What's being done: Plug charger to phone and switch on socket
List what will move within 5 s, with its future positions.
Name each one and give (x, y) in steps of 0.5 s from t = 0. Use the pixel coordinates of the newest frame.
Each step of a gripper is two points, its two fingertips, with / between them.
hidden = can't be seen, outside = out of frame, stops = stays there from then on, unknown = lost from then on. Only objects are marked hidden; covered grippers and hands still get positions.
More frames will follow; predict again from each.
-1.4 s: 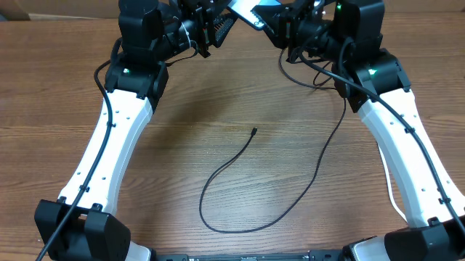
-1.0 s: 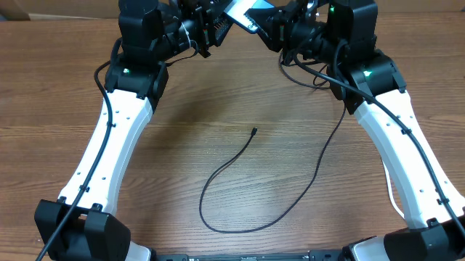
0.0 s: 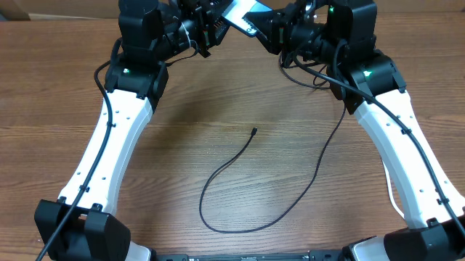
Galaxy smartphone with blue screen: (244, 12) (241, 12) (238, 11) (221, 20) (199, 40) (200, 66) (200, 76) (197, 80) (195, 83) stops
robot's left gripper: (235, 12)/outside (235, 10)/(234, 2) (235, 7)/(235, 7) (230, 9)/(230, 9) (195, 34)/(195, 34) (208, 66)/(208, 66) (201, 74)/(202, 74) (197, 79)/(198, 79) stops
robot's right gripper: (247, 22)/(247, 22) (246, 23)/(246, 23) (244, 16)/(246, 31) (242, 4)/(249, 42) (268, 64)/(295, 89) (284, 102)/(315, 121) (282, 106)/(311, 125) (259, 125)/(289, 140) (256, 124)/(273, 136) (252, 128)/(265, 138) (251, 132)/(263, 142)

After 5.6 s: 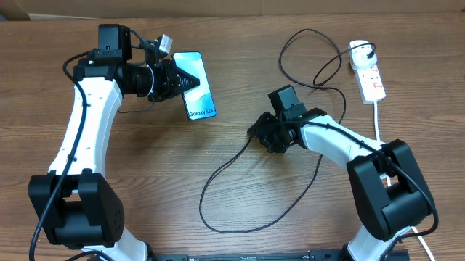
Galaxy smartphone with blue screen: (194, 86) (194, 86) (194, 86) (194, 86) (194, 86) (194, 86) (194, 86) (195, 83) (199, 76) stops
robot's left gripper: (196, 83)/(196, 83) (196, 83)/(196, 83) (196, 83)/(196, 83) (196, 83)/(196, 83) (196, 83)/(196, 83) (196, 83)/(196, 83) (196, 83)/(196, 83) (196, 83)/(196, 83) (199, 75)/(199, 75) (203, 68)/(203, 68) (200, 68)/(201, 67)
robot's right gripper: (251, 133)/(262, 141) (248, 134)/(257, 140) (249, 135)/(256, 140) (249, 135)/(254, 139) (250, 135)/(254, 139) (251, 136)/(253, 138) (251, 136)/(252, 137) (247, 136)/(247, 136) (239, 137)/(239, 137) (231, 143)/(231, 143) (228, 144)/(228, 144)

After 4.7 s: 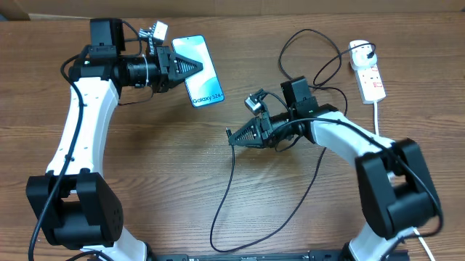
Galaxy smartphone with blue screen: (198, 71) (199, 73) (199, 75) (209, 79) (211, 80) stops
robot's left gripper: (200, 68)/(200, 68) (201, 68)/(201, 67) (201, 72)/(201, 72) (212, 76)/(212, 76) (213, 76)/(214, 76) stops
robot's right gripper: (231, 142)/(231, 142) (222, 148)/(222, 148) (223, 142)/(223, 142) (224, 140)/(224, 140) stops

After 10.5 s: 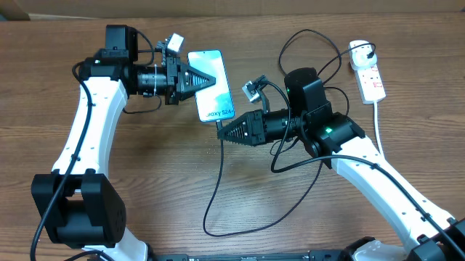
Galaxy smartphone with blue screen: (211, 86) (213, 86) (211, 82) (219, 84) (231, 91) (237, 99) (238, 105) (236, 108) (235, 110) stops
robot's left gripper: (214, 83)/(214, 83) (214, 79)/(214, 79) (213, 79)/(213, 79) (222, 78)/(222, 78) (239, 94)/(239, 94) (239, 94)/(239, 94) (239, 103)/(239, 103) (235, 107)/(238, 105) (227, 109)/(237, 99) (202, 114)/(216, 103) (151, 88)/(183, 75)
robot's right gripper: (220, 132)/(222, 132) (219, 127)/(232, 127) (260, 108)/(273, 117) (261, 111)/(275, 120) (262, 110)/(276, 119) (262, 110)/(277, 119) (262, 110)/(277, 119) (262, 110)/(277, 119) (262, 111)/(277, 120) (263, 111)/(278, 120) (266, 113)/(284, 124)

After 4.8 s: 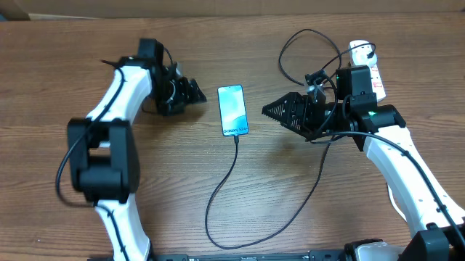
robot's left gripper: (182, 107)/(202, 97) (124, 98)/(161, 83) (123, 106)/(160, 92) stops
robot's right gripper: (265, 112)/(282, 122) (264, 107)/(280, 116) (348, 64)/(379, 83) (384, 53)/(415, 77) (394, 55)/(425, 77) (389, 57)/(418, 76) (388, 62)/(414, 81) (381, 71)/(406, 89) (378, 67)/(403, 85) stops

